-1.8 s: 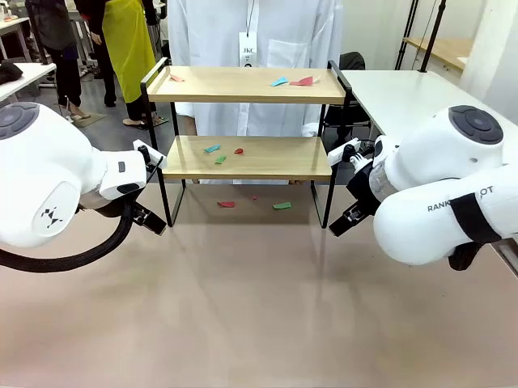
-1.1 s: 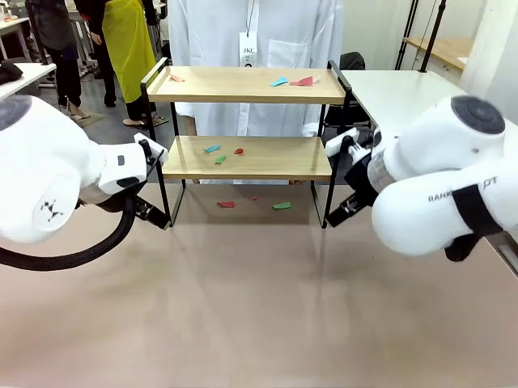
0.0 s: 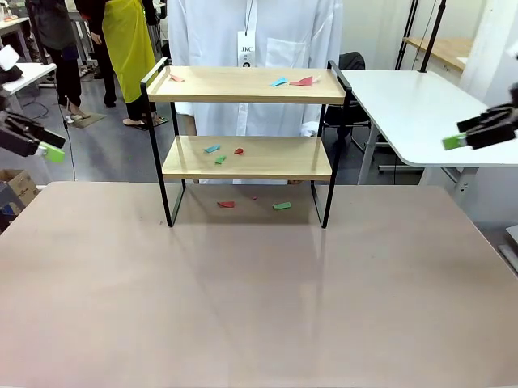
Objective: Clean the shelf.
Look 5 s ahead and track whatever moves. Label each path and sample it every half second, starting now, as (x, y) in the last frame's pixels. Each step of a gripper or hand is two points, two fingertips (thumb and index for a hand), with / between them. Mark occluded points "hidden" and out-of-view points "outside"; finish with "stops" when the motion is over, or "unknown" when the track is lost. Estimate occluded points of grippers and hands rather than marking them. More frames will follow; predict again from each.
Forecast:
hand on the left: (200, 168)/(197, 183) (200, 168)/(197, 183) (200, 168)/(196, 183) (200, 168)/(196, 183) (200, 168)/(196, 183) (200, 168)/(197, 183) (175, 141)/(169, 152) (150, 114)/(141, 122) (125, 87)/(113, 92) (124, 94)/(112, 101) (122, 100)/(112, 108)
hand on the right: (292, 171)/(290, 183) (292, 171)/(290, 183) (292, 171)/(290, 183) (292, 171)/(290, 183) (293, 171)/(291, 183) (293, 171)/(291, 183) (293, 171)/(290, 183) (292, 171)/(289, 183) (292, 171)/(289, 183) (300, 169)/(297, 183) (307, 168)/(304, 182)
robot's left gripper: (62, 160)/(64, 145) (52, 167)/(56, 154) (54, 163)/(57, 152) (54, 155)/(60, 144) (48, 150)/(55, 138) (43, 144)/(50, 128) stops
robot's right gripper: (460, 131)/(447, 144) (472, 138)/(463, 150) (474, 139)/(465, 150) (479, 135)/(473, 150) (489, 128)/(483, 141) (496, 120)/(490, 132) stops

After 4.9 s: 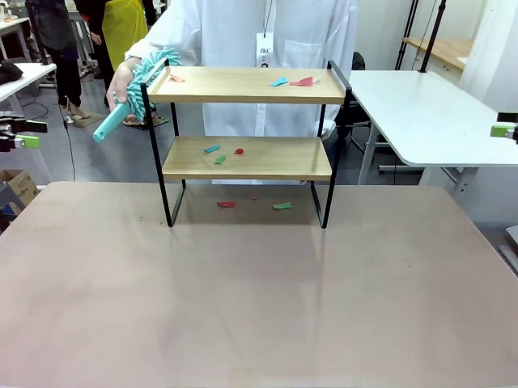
teal microfiber duster: (138, 92) (138, 91) (133, 89) (128, 88) (127, 91) (127, 92) (125, 91) stops
hand on the left: (122, 100)/(112, 108) (122, 99)/(112, 107) (116, 97)/(107, 106) (112, 96)/(103, 105) (111, 98)/(101, 108) (110, 99)/(101, 110) (109, 99)/(100, 109) (110, 99)/(99, 109) (108, 99)/(95, 105) (108, 99)/(94, 103) (106, 97)/(92, 101)
hand on the right: (307, 168)/(303, 182) (308, 168)/(305, 183) (298, 169)/(295, 183) (293, 170)/(290, 183) stops
robot's left gripper: (41, 144)/(48, 128) (41, 144)/(48, 128) (11, 99)/(9, 90) outside (22, 80)/outside (74, 104)/(37, 94) (79, 107)/(41, 94) (109, 121)/(68, 110) (118, 135)/(84, 126) (112, 132)/(91, 127) (96, 128)/(90, 127)

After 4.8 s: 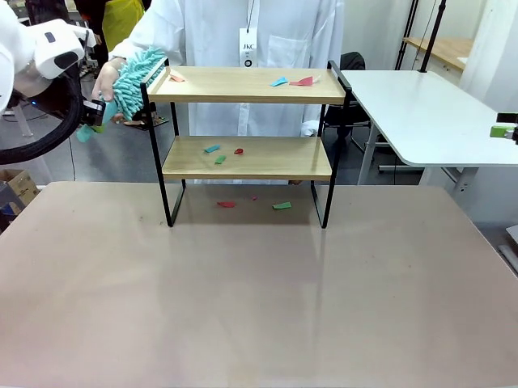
teal microfiber duster: (123, 92) (119, 96) (117, 98) (109, 99) (81, 103) (44, 133) (36, 183) (46, 204) stops
hand on the left: (108, 99)/(95, 103) (102, 92)/(88, 97) (136, 116)/(125, 124) (196, 162)/(190, 175) (200, 168)/(197, 182) (201, 167)/(198, 181) (202, 166)/(198, 179) (202, 166)/(198, 179) (218, 150)/(213, 164) (255, 122)/(252, 134) (263, 125)/(258, 139)
robot's left gripper: (103, 129)/(93, 128) (94, 129)/(87, 128) (95, 132)/(88, 131) (95, 132)/(88, 131) (42, 129)/(35, 126) outside outside outside stops

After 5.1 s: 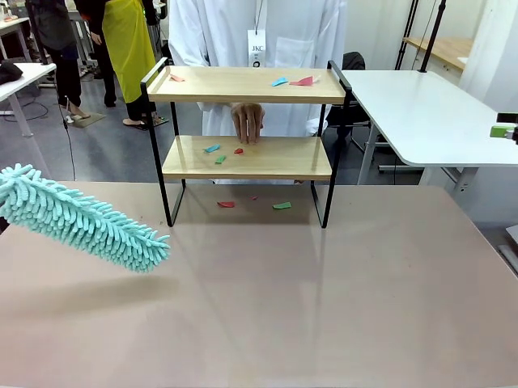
teal microfiber duster: (46, 205) (46, 205) (46, 205) (100, 207) (147, 187) (176, 171) (208, 172) (243, 168) (272, 148) (289, 148) (294, 163)
hand on the left: (263, 128)/(257, 142) (262, 128)/(257, 142) (264, 129)/(258, 142) (263, 129)/(257, 142) (262, 126)/(257, 141) (245, 130)/(240, 145) (216, 150)/(212, 164) (202, 164)/(198, 177) outside outside outside
hand on the right: (298, 170)/(296, 183) (307, 168)/(304, 182) (309, 168)/(307, 182) (303, 170)/(300, 183) (299, 170)/(298, 183) (296, 170)/(294, 183) (295, 170)/(293, 183) (295, 170)/(293, 183) (295, 170)/(293, 183) (295, 170)/(293, 183) outside
robot's left gripper: outside outside outside outside (48, 197)/(48, 191) (112, 191)/(109, 186) (125, 194)/(122, 189) (193, 202)/(187, 199) (240, 184)/(234, 183) (269, 185)/(262, 185) (278, 200)/(271, 200)

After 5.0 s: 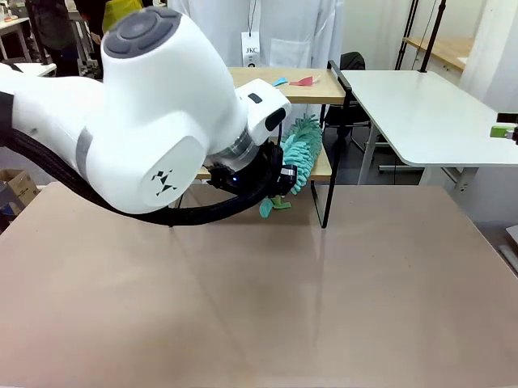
teal microfiber duster: (294, 163) (296, 166) (275, 163) (229, 158) (174, 154) (150, 147) (171, 150) (198, 162) (161, 210) (119, 249) (72, 249)
robot's left gripper: (278, 200)/(271, 200) (284, 206)/(277, 206) (257, 201)/(250, 201) (214, 193)/(207, 193) (158, 194)/(151, 193) (140, 177)/(132, 174) (150, 181)/(142, 178) (165, 191)/(158, 187) (120, 224)/(118, 219) outside/(1, 233) outside

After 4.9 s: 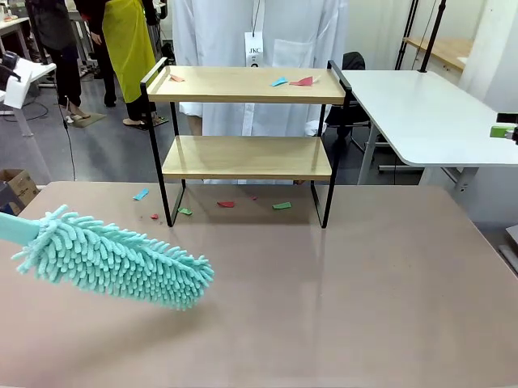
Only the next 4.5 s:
teal microfiber duster: (71, 248) (75, 251) (75, 251) (75, 251) (75, 251) (75, 251) (75, 251) (79, 250) (160, 235) (253, 188)
hand on the right: (296, 170)/(295, 183) (296, 170)/(295, 183) (295, 170)/(294, 183) (272, 171)/(271, 185) (249, 172)/(248, 187) (248, 180)/(249, 195) (249, 180)/(250, 195) (249, 180)/(250, 195) (252, 180)/(253, 195) (290, 171)/(286, 184)
robot's left gripper: outside outside outside outside outside outside outside outside (63, 237)/(63, 232) (185, 220)/(180, 218)

